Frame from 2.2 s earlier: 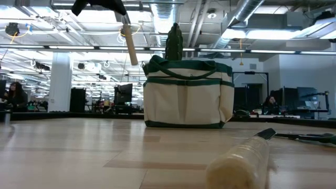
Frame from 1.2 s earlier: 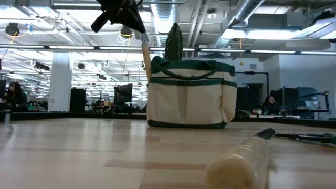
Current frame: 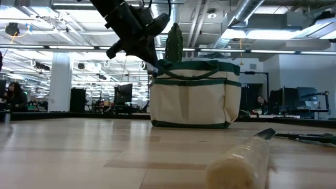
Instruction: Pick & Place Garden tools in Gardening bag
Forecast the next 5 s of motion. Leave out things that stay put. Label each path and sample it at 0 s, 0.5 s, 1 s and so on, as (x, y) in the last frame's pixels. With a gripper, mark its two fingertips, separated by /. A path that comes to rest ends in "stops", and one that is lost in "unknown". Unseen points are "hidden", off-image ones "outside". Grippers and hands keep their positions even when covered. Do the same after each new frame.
robot's left gripper: (157, 65)/(157, 65) (158, 66)/(158, 66) (160, 55)/(166, 50) (154, 29)/(160, 23) (155, 10)/(156, 8) outside outside outside stops
robot's right gripper: outside outside outside outside outside outside outside outside (262, 25)/(262, 25) (251, 57)/(251, 57) (239, 91)/(239, 91)

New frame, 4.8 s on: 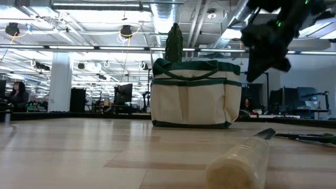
cream and green canvas gardening bag: (196, 94) (196, 94) (190, 93) (185, 92) (180, 90) (178, 89) stops
metal trowel with wooden handle: (156, 82) (156, 82) (151, 83) (147, 84) stops
robot's right gripper: (247, 81)/(247, 81) (226, 97)/(226, 97) (218, 98)/(218, 98) (208, 83)/(208, 83) (206, 68)/(206, 68) (208, 60)/(208, 60) (236, 43)/(236, 43) (280, 59)/(280, 59) (327, 67)/(327, 67) outside outside

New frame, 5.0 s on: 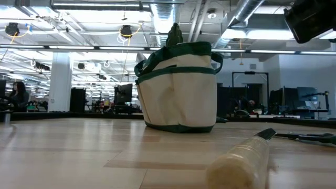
green-handled pruning shears: (314, 138) (314, 138) (315, 138) (315, 136) (314, 117) (309, 66) (264, 26) (226, 1) (219, 1) stops
robot's left gripper: outside outside outside outside outside outside outside outside outside (191, 3)/outside (197, 1)/outside
robot's right gripper: outside outside outside outside outside (330, 66)/(330, 65) (272, 26)/(271, 26) (244, 12)/(244, 13) (237, 12)/(237, 13) stops

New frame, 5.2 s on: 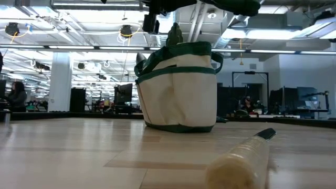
robot's right gripper: (234, 14)/(234, 15) (234, 15)/(234, 15) (237, 14)/(236, 16) outside outside outside outside outside outside outside outside

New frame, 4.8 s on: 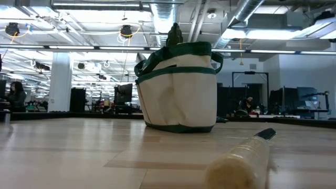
green-handled pruning shears: hidden hidden hidden hidden hidden hidden (204, 4) (199, 24) (200, 31) (199, 42) (199, 54)
robot's right gripper: outside outside outside outside outside outside outside (198, 8)/(197, 13) (199, 11)/(198, 15) (200, 14)/(199, 18) (194, 40)/(193, 43)

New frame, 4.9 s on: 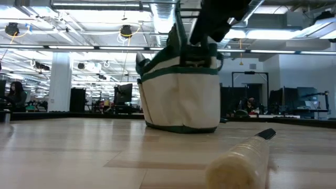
cream and green canvas gardening bag: (180, 90) (184, 90) (185, 91) (185, 91) (185, 91) (185, 91) (185, 91) (185, 91) (176, 89) (162, 86) (154, 85)
green-handled pruning shears: (197, 53) (205, 61) (207, 64) (209, 64) (209, 64) (209, 64) (209, 64) (209, 64) (190, 62) (157, 59) (138, 57)
robot's left gripper: outside outside outside outside outside outside (118, 4)/(118, 4) (108, 45)/(108, 45) (113, 41)/(113, 41) (118, 25)/(118, 25) (118, 23)/(118, 23)
robot's right gripper: (192, 39)/(191, 42) (204, 51)/(203, 53) (206, 55)/(205, 57) (204, 19)/(199, 33) outside/(218, 2) (230, 7)/(230, 8) outside (234, 42)/(234, 42) (224, 98)/(224, 98) (197, 91)/(197, 91) (171, 92)/(171, 92)

